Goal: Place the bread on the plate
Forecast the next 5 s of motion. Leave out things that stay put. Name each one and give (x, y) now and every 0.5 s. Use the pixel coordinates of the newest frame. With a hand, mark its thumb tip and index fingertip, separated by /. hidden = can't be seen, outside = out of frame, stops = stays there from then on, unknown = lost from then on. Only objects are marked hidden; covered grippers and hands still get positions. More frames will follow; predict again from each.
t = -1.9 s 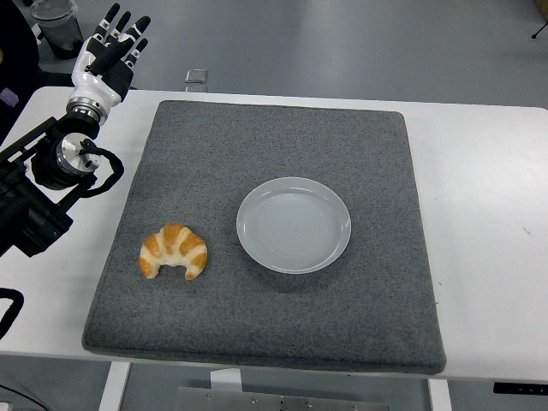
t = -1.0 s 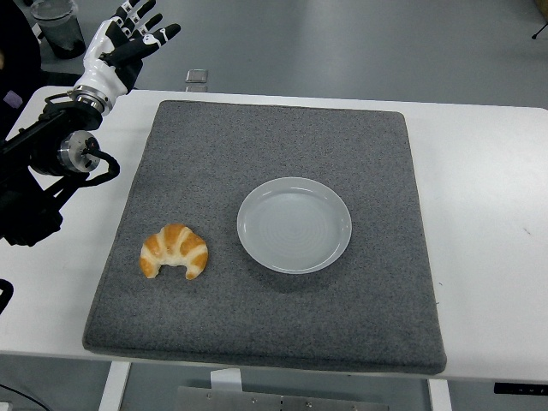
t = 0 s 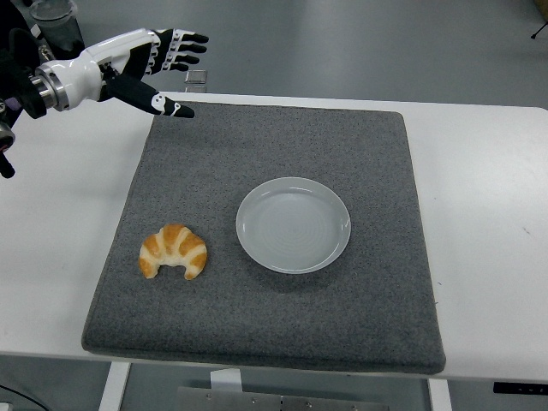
croissant: (174, 250) (174, 250) (174, 250) (174, 250) (174, 250) (174, 250) (174, 250) (173, 249) (172, 243) (177, 224) (188, 178)
black and white robot hand: (193, 114)/(207, 39) (150, 197)/(189, 133) (147, 237)/(198, 180) (150, 263)/(207, 211) (154, 274)/(210, 224) (162, 277)/(218, 230) (165, 276)/(217, 237) (172, 268)/(212, 241) (174, 256)/(205, 239) (180, 238)/(211, 220) (191, 192)/(223, 172)

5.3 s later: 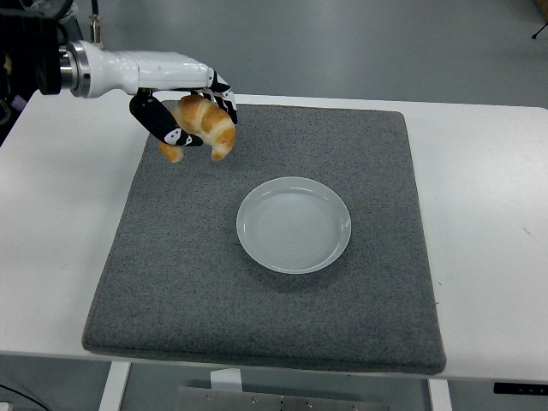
croissant: (198, 127) (209, 38) (246, 27) (300, 74) (324, 140) (327, 190) (312, 217) (300, 224) stops
black and white robot hand: (201, 142)/(235, 122) (214, 56)/(255, 29) (251, 45)/(292, 16) (302, 92)/(342, 67) (326, 155)/(362, 136) (329, 202)/(362, 188) (313, 226)/(345, 215) (301, 233)/(332, 223) (297, 235)/(335, 220) (295, 230)/(347, 201) (311, 192)/(368, 135)

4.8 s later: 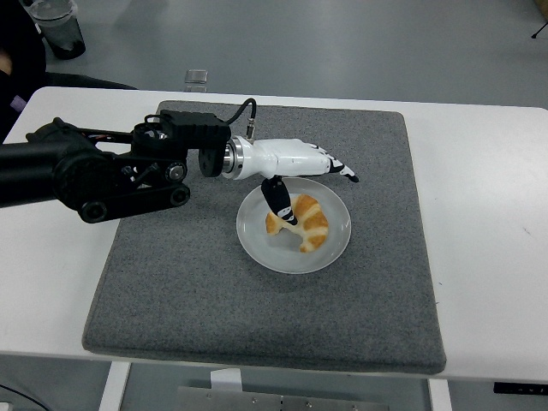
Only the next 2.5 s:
black and white robot hand: (295, 223)/(357, 181) (331, 149)/(381, 74) (296, 45)/(299, 0) (214, 6)/(199, 0) (184, 0)/(164, 0) (173, 10)/(153, 1)

